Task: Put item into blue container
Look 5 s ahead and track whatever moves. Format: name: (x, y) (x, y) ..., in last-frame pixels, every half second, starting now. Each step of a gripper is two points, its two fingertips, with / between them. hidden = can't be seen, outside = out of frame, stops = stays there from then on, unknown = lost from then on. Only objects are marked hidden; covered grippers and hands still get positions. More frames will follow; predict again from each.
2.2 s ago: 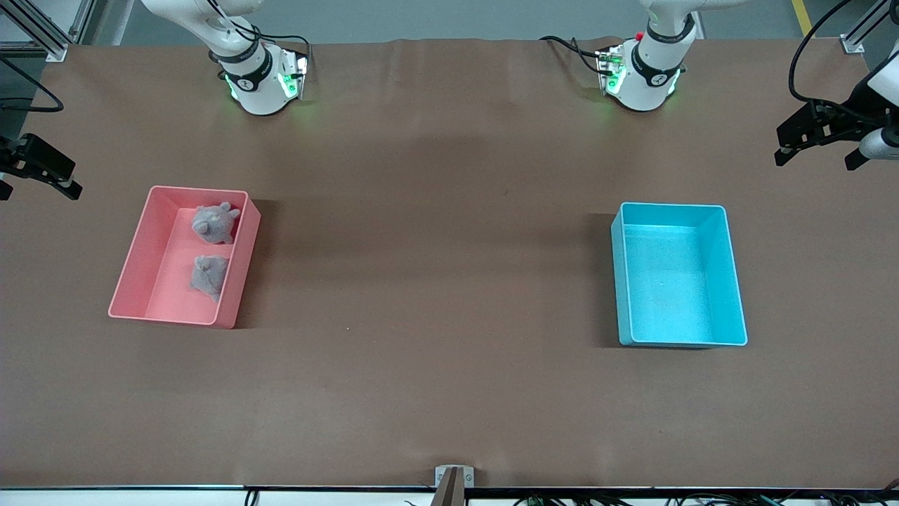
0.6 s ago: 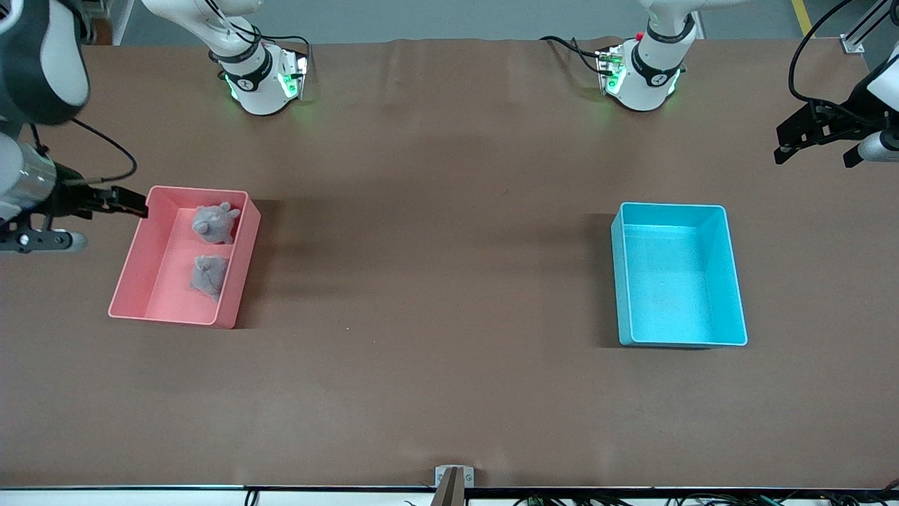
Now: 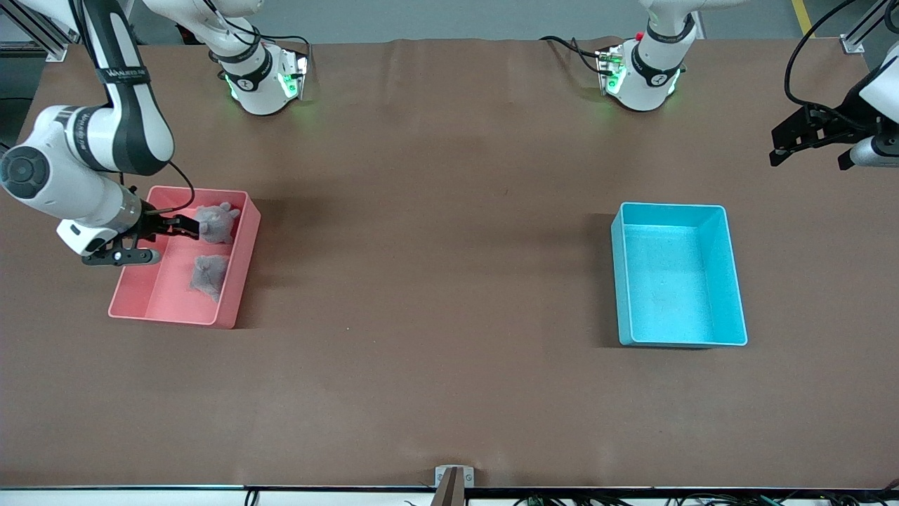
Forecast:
grey plush toy: (215, 222) (215, 222) (215, 222) (215, 222) (215, 222) (215, 219) (195, 219) hidden hidden hidden (462, 240)
robot's left gripper: (773, 163)/(836, 166) (766, 165)/(829, 169) (746, 169)/(807, 173) (728, 174)/(788, 178) (728, 176)/(787, 180) (732, 176)/(792, 180) (745, 165)/(806, 168) (765, 156)/(827, 156) (708, 186)/(763, 183) (629, 210)/(677, 206) (571, 232)/(613, 222)
robot's right gripper: (156, 238)/(196, 236) (176, 231)/(213, 229) (178, 228)/(213, 226) (185, 226)/(219, 224) (199, 223)/(221, 222) (207, 222)/(215, 221) (190, 224)/(198, 223) (236, 230)/(245, 229) (392, 229)/(400, 230) (456, 232)/(464, 232) (450, 233)/(473, 234)

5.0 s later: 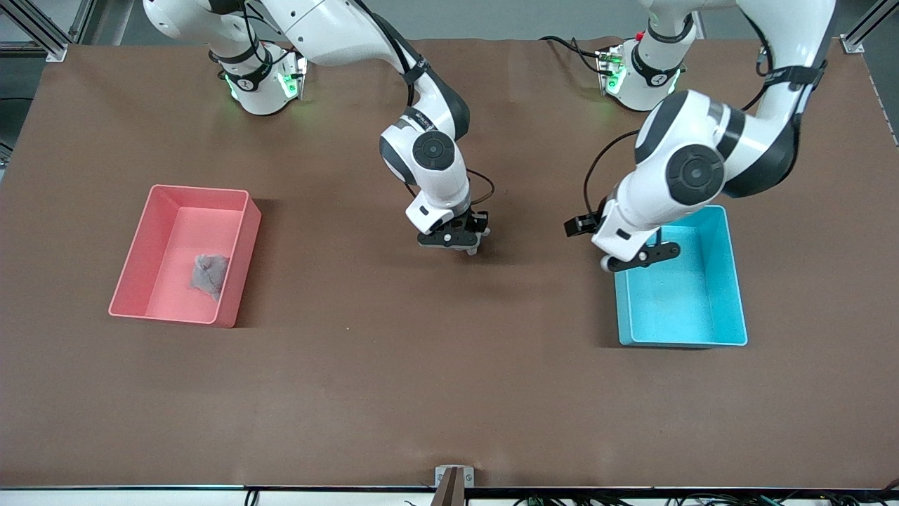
grey plush toy: (462, 240) (462, 240) (462, 240) (462, 240) hidden hidden hidden hidden (692, 270) (672, 281) (650, 287)
grey plush toy: (209, 275) (209, 275) (209, 275) (209, 275) (209, 275) (209, 275) (209, 275) (209, 272) (209, 270) (207, 262) (203, 246)
robot's left gripper: (573, 231)/(615, 221) (549, 238)/(588, 227) (502, 245)/(537, 230) (459, 247)/(489, 227) (446, 250)/(471, 225) (453, 246)/(469, 231) (466, 250)/(473, 244) (557, 272)/(564, 267) (665, 273)/(674, 267) (678, 279)/(708, 260) (688, 288)/(726, 262)
robot's right gripper: (451, 234)/(472, 234) (413, 221)/(454, 222) (296, 224)/(342, 223) (180, 253)/(224, 248) (161, 262)/(201, 261) (173, 262)/(212, 260) (183, 270)/(220, 268) (189, 271)/(223, 270) (205, 266)/(219, 265) (208, 260)/(214, 260) (177, 237)/(183, 236)

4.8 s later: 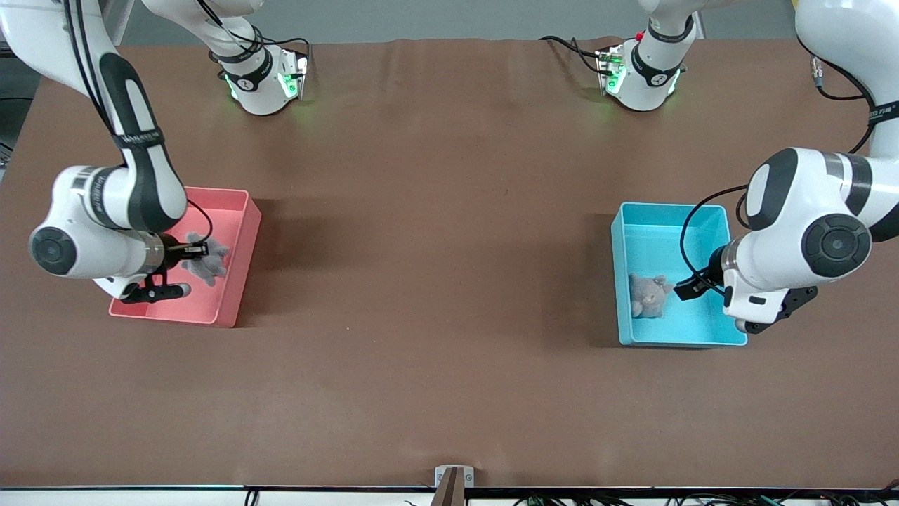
grey plush toy: (205, 259) (201, 232) (344, 223) (474, 217) (479, 229) (477, 230) (476, 227) (476, 225) (472, 220) (469, 214) (491, 213)
robot's left gripper: (682, 287)/(720, 262) (672, 288)/(711, 264) (652, 284)/(693, 261) (619, 278)/(660, 259) (575, 284)/(613, 269) (531, 276)/(566, 259) (489, 256)/(519, 241) (469, 240)/(498, 226) (467, 236)/(490, 225) (471, 232)/(474, 230) (470, 236)/(471, 235)
robot's right gripper: (198, 252)/(204, 251) (190, 225)/(198, 223) (385, 193)/(393, 193) (469, 204)/(475, 204) (473, 215)/(482, 216) (450, 202)/(488, 205) (361, 138)/(409, 143) (213, 133)/(260, 135) (118, 163)/(173, 159) (82, 204)/(142, 205) (76, 197)/(135, 198)

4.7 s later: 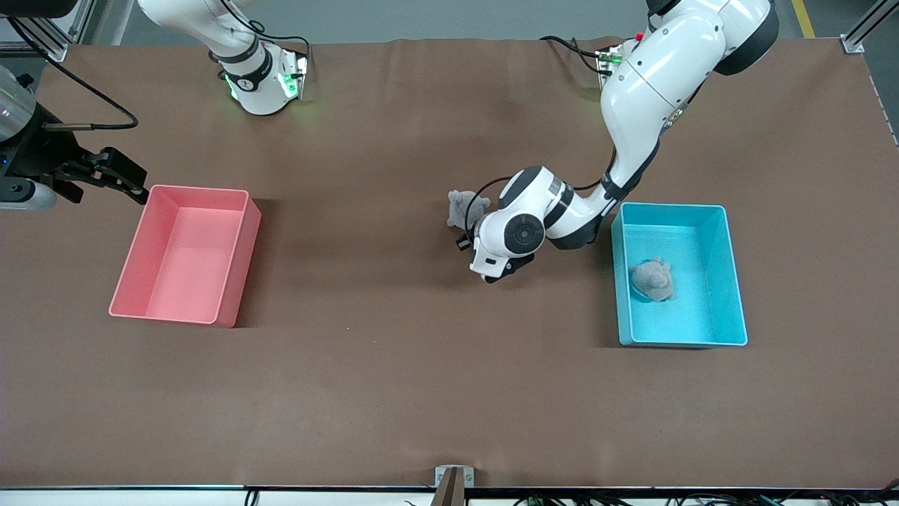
grey plush toy: (468, 211) (505, 214) (542, 217) (616, 227) (704, 245) (704, 254) (694, 257) stops
robot's left gripper: (471, 233)/(472, 232) (470, 238)/(471, 237) (499, 245)/(500, 244) (623, 257)/(625, 257) (713, 276)/(715, 276) (714, 283)/(732, 282) (715, 295)/(762, 292) (779, 269)/(842, 263) (806, 195)/(877, 190) (771, 160)/(838, 158) (749, 139)/(810, 137)
robot's right gripper: (83, 198)/(143, 199) (77, 196)/(135, 197) (81, 195)/(140, 195) (80, 194)/(139, 194) (80, 186)/(139, 186) (60, 159)/(120, 161) (40, 162)/(100, 161) (33, 172)/(95, 172) stops

